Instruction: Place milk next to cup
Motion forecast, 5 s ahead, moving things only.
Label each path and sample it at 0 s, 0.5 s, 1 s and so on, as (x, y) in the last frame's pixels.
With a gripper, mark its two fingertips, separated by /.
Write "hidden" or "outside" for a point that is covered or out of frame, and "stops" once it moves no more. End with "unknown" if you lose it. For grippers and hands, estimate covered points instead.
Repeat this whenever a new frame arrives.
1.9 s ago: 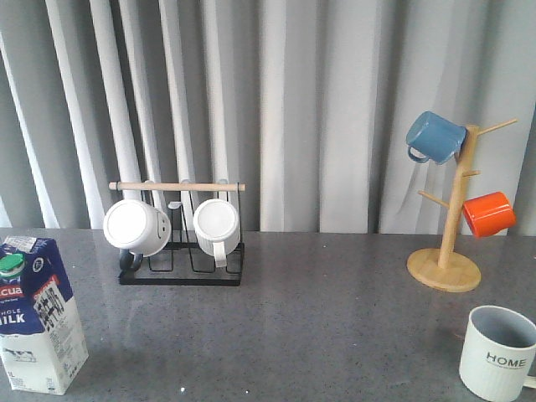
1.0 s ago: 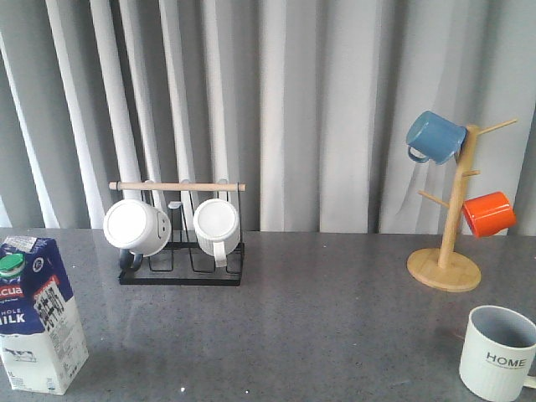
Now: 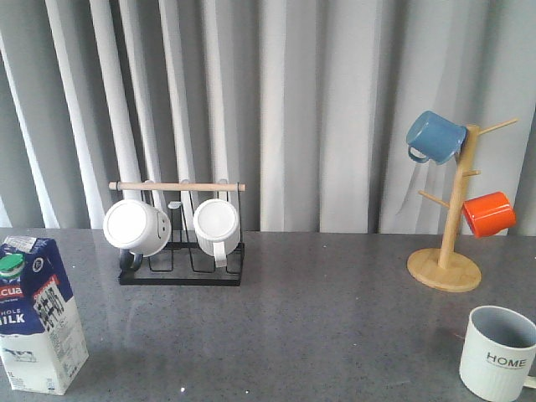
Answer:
white HOME mug: (499, 353) (499, 353) (499, 353) (499, 353) (499, 353) (499, 353) (499, 353) (499, 353) (500, 354) (491, 348) (419, 332)
robot's right gripper: outside outside outside (506, 317)/outside (509, 320)/outside outside outside outside outside outside (460, 348)/(464, 349)

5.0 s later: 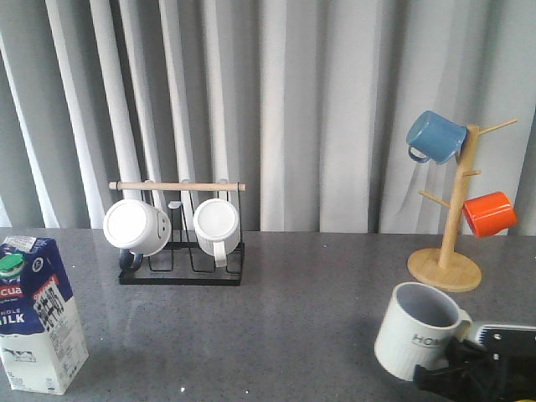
white HOME mug: (420, 332) (328, 334) (311, 344) (318, 339) stops
robot's left gripper: outside outside outside outside outside outside outside outside outside (3, 212)/(50, 213) outside/(37, 243)
robot's right gripper: (463, 349)/(467, 349) (360, 334)/(365, 334) (350, 354)/(358, 353) (359, 364)/(383, 361) (403, 290)/(430, 284) (503, 259)/(533, 256) outside outside stops

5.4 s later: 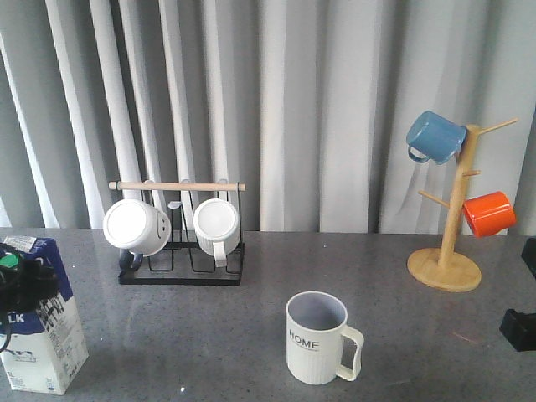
blue and white milk carton: (38, 316) (40, 311) (38, 295) (43, 253) (109, 250) (205, 286) (244, 306) (248, 312) stops
robot's left gripper: (3, 281)/(48, 280) (17, 285)/(44, 285) (14, 275)/(42, 271) outside/(9, 229) (99, 209)/(126, 211) (201, 270)/(229, 268) (238, 281)/(265, 281) (241, 292)/(269, 292) (243, 291)/(270, 292) (227, 287)/(277, 288) (197, 204)/(243, 199)

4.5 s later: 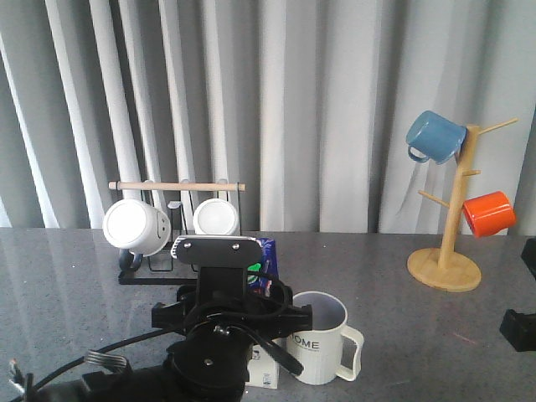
robot's left gripper: (228, 287)/(277, 288) (197, 206)/(246, 201) (210, 195)/(210, 195) (287, 176)/(287, 176) (285, 312)/(285, 312) outside outside outside stops

